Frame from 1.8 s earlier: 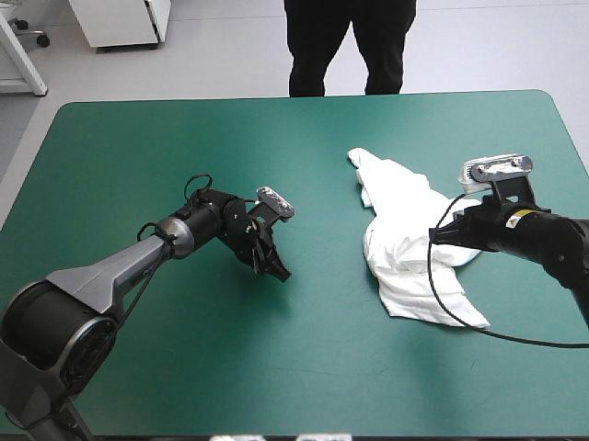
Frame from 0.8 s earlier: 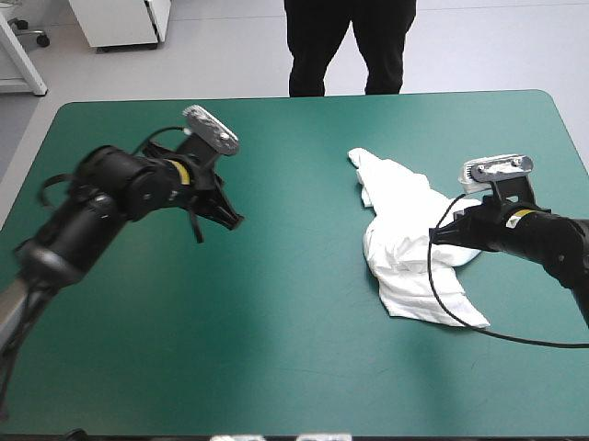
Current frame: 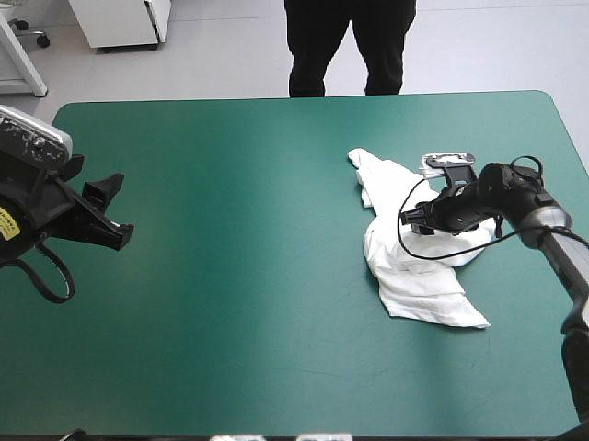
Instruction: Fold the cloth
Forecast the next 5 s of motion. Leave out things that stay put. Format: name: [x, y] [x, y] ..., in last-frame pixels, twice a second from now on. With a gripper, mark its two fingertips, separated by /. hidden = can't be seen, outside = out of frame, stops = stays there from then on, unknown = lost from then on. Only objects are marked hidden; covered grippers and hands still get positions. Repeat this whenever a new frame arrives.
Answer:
white T-shirt: [416, 241] [414, 241] [370, 258] [326, 276] [290, 290] [290, 290] [290, 290] [290, 290] [289, 290] [288, 290] [286, 285]
left gripper: [122, 175]/[83, 157] [125, 175]/[86, 156] [124, 179]/[85, 161] [123, 183]/[84, 166] [128, 188]/[94, 171] [156, 196]/[142, 177] [184, 205]/[190, 183] [207, 212]/[222, 192] [223, 219]/[234, 206] [239, 226]/[246, 219] [242, 223]/[247, 221]
right gripper: [425, 234]/[421, 208] [421, 235]/[419, 228] [369, 253]/[367, 247] [317, 271]/[314, 266] [287, 287]/[282, 280] [344, 292]/[333, 276] [401, 298]/[385, 271] [424, 307]/[405, 276] [401, 322]/[382, 295] [378, 336]/[360, 315] [362, 329]/[351, 317]

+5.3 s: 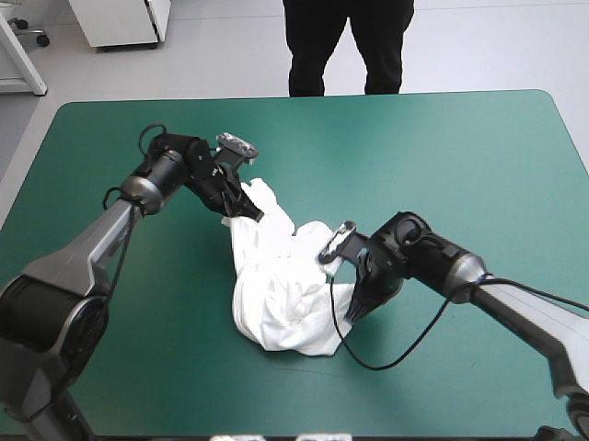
white T-shirt: [284, 277] [298, 154] [281, 180] [292, 225] [300, 262] [302, 269] [304, 274] stops
left gripper: [234, 215]/[238, 212] [151, 79]/[148, 74] [19, 39]/[14, 34] [105, 98]/[101, 92] [179, 148]/[176, 143] [201, 166]/[202, 161] [215, 180]/[222, 170] [205, 195]/[223, 166] [209, 257]/[232, 226] [229, 326]/[248, 304] [245, 344]/[254, 334]
right gripper: [358, 310]/[354, 305] [454, 108]/[454, 101] [587, 22]/[587, 15] [511, 76]/[512, 70] [444, 124]/[444, 118] [408, 149]/[407, 144] [385, 164]/[381, 153] [406, 154]/[396, 124] [433, 192]/[422, 157] [450, 232]/[437, 199] [423, 239]/[410, 211]

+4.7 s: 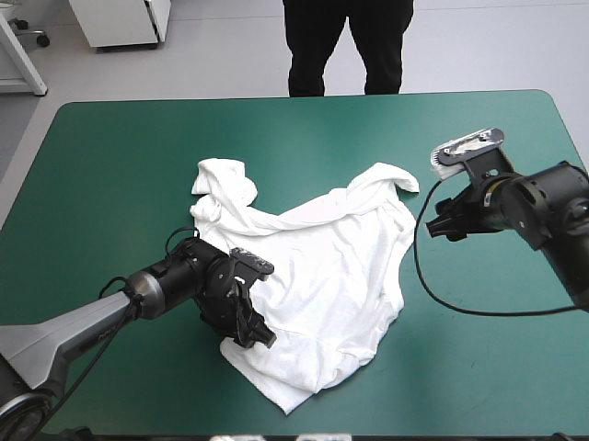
white T-shirt: [304, 274] [304, 274] [304, 274] [304, 264] [309, 204] [301, 171] [307, 190] [322, 248] [329, 258] [321, 258] [315, 260]
left gripper: [243, 346]/[258, 328] [247, 342]/[251, 338] [247, 342]/[251, 338] [240, 316]/[245, 311] [203, 195]/[200, 191] [109, 107]/[104, 100] [61, 109]/[56, 99] [135, 169]/[131, 160] [212, 188]/[210, 182] [218, 175]/[219, 170] [213, 171]/[222, 155]
right gripper: [452, 239]/[438, 206] [405, 240]/[393, 216] [401, 237]/[398, 229] [403, 228]/[400, 224] [429, 137]/[429, 132] [528, 48]/[528, 45] [587, 14]/[587, 10] [533, 52]/[535, 43] [439, 79]/[442, 72] [398, 108]/[398, 103] [397, 128]/[394, 111]

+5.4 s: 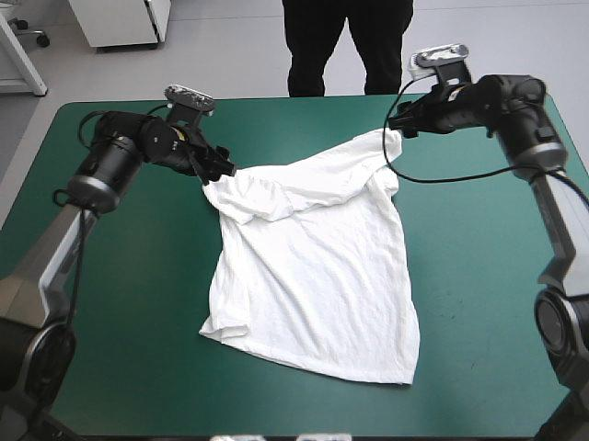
white T-shirt: [315, 261] [315, 261] [315, 261] [315, 261] [315, 261] [315, 261] [315, 261] [315, 250] [323, 208] [321, 173] [316, 152]
left gripper: [212, 180]/[227, 151] [214, 230]/[223, 201] [216, 281]/[219, 251] [218, 331]/[214, 301] [218, 329]/[217, 308] [218, 326]/[219, 314] [217, 324]/[221, 319] [224, 301]/[228, 296] [217, 218]/[217, 213] [181, 102]/[178, 96] [179, 40]/[177, 36]
right gripper: [406, 136]/[399, 106] [418, 197]/[408, 165] [430, 257]/[417, 223] [443, 318]/[425, 282] [427, 340]/[412, 311] [412, 362]/[399, 339] [397, 384]/[387, 367] [393, 361]/[388, 352] [419, 253]/[418, 247] [477, 119]/[479, 112] [487, 49]/[489, 44]

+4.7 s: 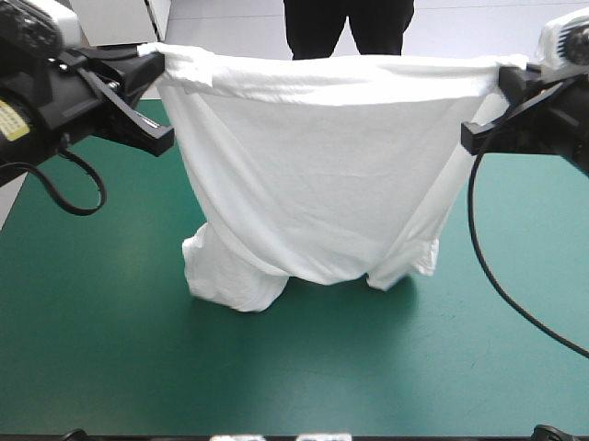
white T-shirt: [318, 165] [315, 145] [315, 120] [323, 86] [318, 117] [315, 174] [312, 230] [311, 269] [310, 283] stops
left gripper: [165, 62]/[162, 56] [186, 28]/[184, 25] [204, 0]/[203, 0] [208, 12]/[208, 11] [219, 78]/[219, 72] [208, 189]/[208, 183] [196, 300]/[196, 295] [187, 365]/[187, 360] [179, 392]/[180, 372] [189, 316]/[178, 299] [203, 254]/[188, 245]
right gripper: [500, 76]/[502, 69] [481, 34]/[482, 31] [464, 0]/[465, 0] [453, 12]/[453, 11] [427, 79]/[427, 73] [432, 189]/[432, 184] [437, 300]/[436, 294] [444, 370]/[442, 364] [455, 395]/[446, 371] [463, 333]/[454, 298] [458, 274]/[452, 240]

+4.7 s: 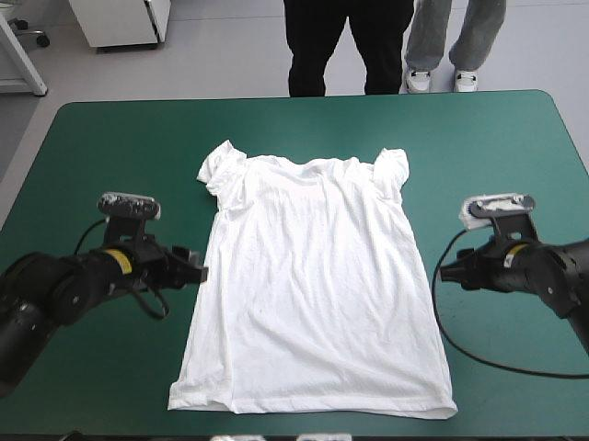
white T-shirt: [310, 286] [310, 286] [310, 286] [310, 286] [310, 286] [310, 285] [307, 253] [304, 220] [305, 198] [317, 179] [331, 129]
left gripper: [198, 256]/[178, 249] [207, 252]/[196, 242] [217, 247]/[214, 235] [220, 244]/[223, 239] [220, 243]/[223, 240] [215, 242]/[217, 238] [194, 197]/[195, 193] [171, 154]/[171, 149] [158, 128]/[156, 123] [180, 93]/[179, 88] [216, 67]/[215, 62]
right gripper: [465, 287]/[459, 253] [453, 264]/[447, 231] [441, 242]/[434, 210] [414, 219]/[407, 192] [406, 232]/[404, 224] [397, 232]/[395, 228] [408, 181]/[407, 175] [422, 131]/[422, 125] [439, 108]/[440, 102] [444, 84]/[445, 79] [443, 67]/[443, 63]

